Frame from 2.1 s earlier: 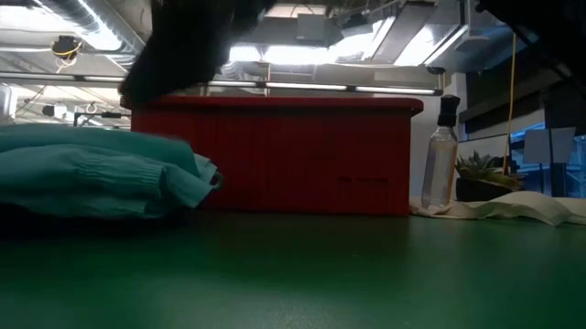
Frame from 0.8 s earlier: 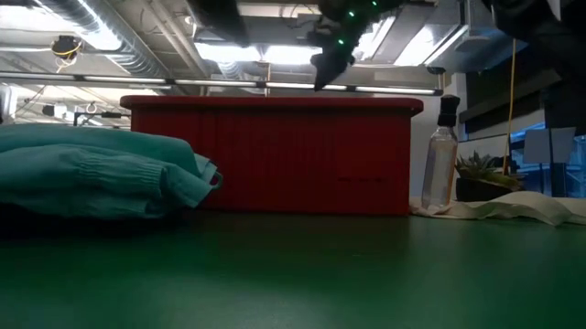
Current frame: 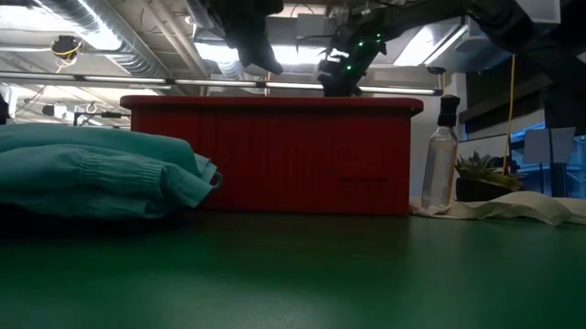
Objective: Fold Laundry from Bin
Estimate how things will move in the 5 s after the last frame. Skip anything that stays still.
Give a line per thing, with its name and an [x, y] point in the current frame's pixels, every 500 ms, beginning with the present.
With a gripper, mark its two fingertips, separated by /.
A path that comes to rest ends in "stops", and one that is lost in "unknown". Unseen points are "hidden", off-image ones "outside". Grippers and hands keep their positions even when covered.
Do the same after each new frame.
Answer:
dark green shirt: hidden hidden hidden hidden hidden hidden [325, 123] [339, 74] [368, 53] [430, 34] [487, 27]
left gripper: [246, 66]/[279, 73] [246, 67]/[279, 73] [246, 67]/[279, 73] [246, 67]/[279, 73] [246, 67]/[279, 73] [247, 66]/[281, 72] [252, 63]/[289, 69] [254, 58]/[294, 67] [255, 54]/[297, 64] [259, 51]/[303, 57] [276, 43]/[325, 41]
right gripper: [320, 102]/[335, 119] [325, 137]/[348, 146] [328, 160]/[353, 166] [332, 167]/[351, 171] [342, 171]/[347, 172] [343, 126]/[349, 127] [346, 50]/[353, 51] outside outside outside outside

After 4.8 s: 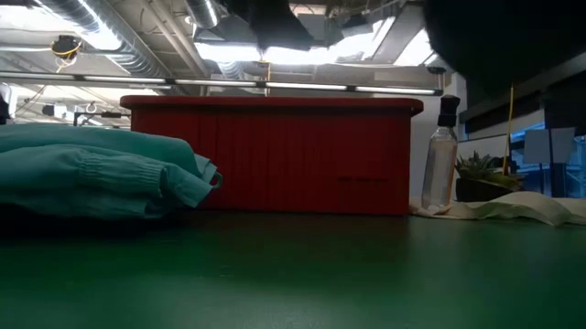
dark green shirt: [494, 18] [476, 41] [389, 50] [396, 57] [397, 60] [399, 60] [401, 59] [392, 65] [378, 75] [363, 85] [330, 90]
left gripper: [264, 50]/[309, 50] [295, 33]/[348, 27] [334, 23]/[375, 18] [347, 29]/[385, 22] [358, 21]/[389, 15] [362, 25]/[386, 17] [370, 29]/[382, 24] outside outside outside outside

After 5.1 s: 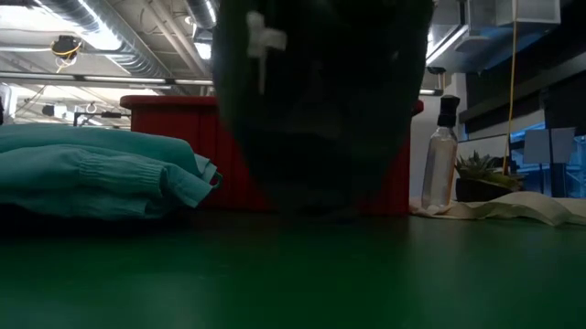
dark green shirt: [322, 91] [320, 105] [336, 117] [352, 129] [362, 139] [362, 142] [363, 142] [363, 144] [362, 151] [360, 155] [360, 155]
right gripper: outside outside [572, 59]/[579, 58] outside outside outside outside [363, 85]/[424, 98] [320, 91]/[407, 114] [298, 110]/[389, 128] [301, 104]/[326, 109]

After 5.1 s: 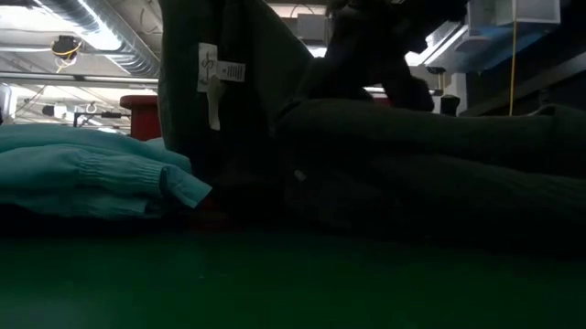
dark green shirt: [360, 155] [373, 155] [385, 155] [398, 155] [366, 174] [332, 182] [298, 190] [289, 190] [285, 192] [281, 195] [279, 196]
folded teal clothes: [96, 172] [96, 172] [96, 172] [96, 172] [96, 172] [85, 171] [69, 170] [48, 170] [42, 171] stops
left gripper: outside outside outside [211, 16]/[217, 15] [117, 33]/[125, 32] [50, 42]/[56, 41] [0, 38]/[6, 38] outside outside [37, 16]/[92, 30] [81, 48]/[129, 58]
right gripper: [302, 102]/[313, 105] [365, 70]/[375, 72] [428, 38]/[436, 38] [491, 5]/[498, 5] [520, 48]/[527, 48] [506, 92]/[513, 92] [482, 139]/[489, 139] [466, 148]/[473, 148] stops

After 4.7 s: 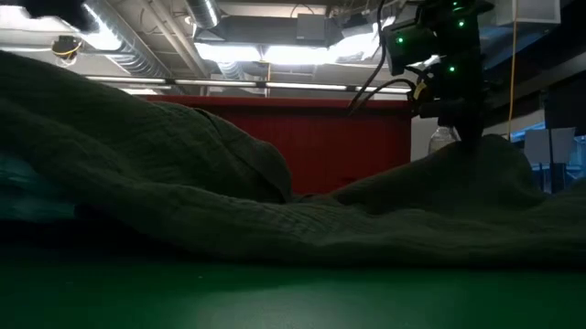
left gripper: [37, 16]/[92, 30] [111, 69]/[154, 76] [186, 121]/[217, 122] [261, 174]/[279, 167] [263, 194]/[277, 189] [257, 181]/[261, 179] [235, 163]/[241, 162] [231, 164]/[247, 160] [229, 164]/[250, 160] [229, 160]/[250, 155] [240, 140]/[252, 135]
right gripper: [467, 153]/[473, 153] [467, 153]/[473, 153] [467, 153]/[473, 153] [467, 153]/[473, 153] [467, 153]/[473, 153] [466, 153]/[472, 153] [459, 153]/[466, 152] [458, 152]/[468, 148] [456, 153]/[471, 145] [477, 151]/[487, 141] [481, 136]/[492, 126]

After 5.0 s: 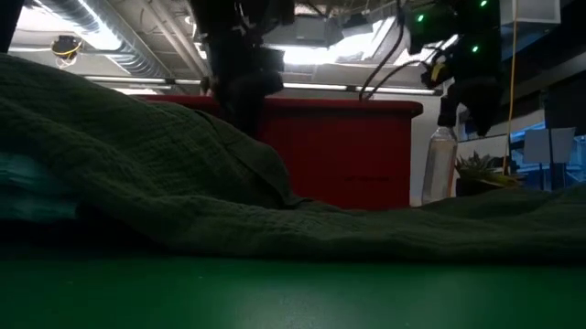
dark green shirt: [273, 201] [273, 201] [273, 201] [273, 201] [277, 203] [282, 207] stops
left gripper: [240, 140]/[252, 135] [250, 111]/[261, 107] [207, 90]/[216, 86] [145, 73]/[154, 70] [114, 63]/[126, 60] [124, 68]/[134, 65] [176, 77]/[186, 72] [239, 98]/[252, 91] [265, 109]/[279, 103] [274, 111]/[288, 107] [282, 112]/[295, 110]
right gripper: [481, 136]/[492, 126] [513, 106]/[526, 99] outside outside outside outside outside [515, 113]/[535, 110] [501, 135]/[518, 131] [477, 170]/[490, 166] [459, 199]/[467, 195]

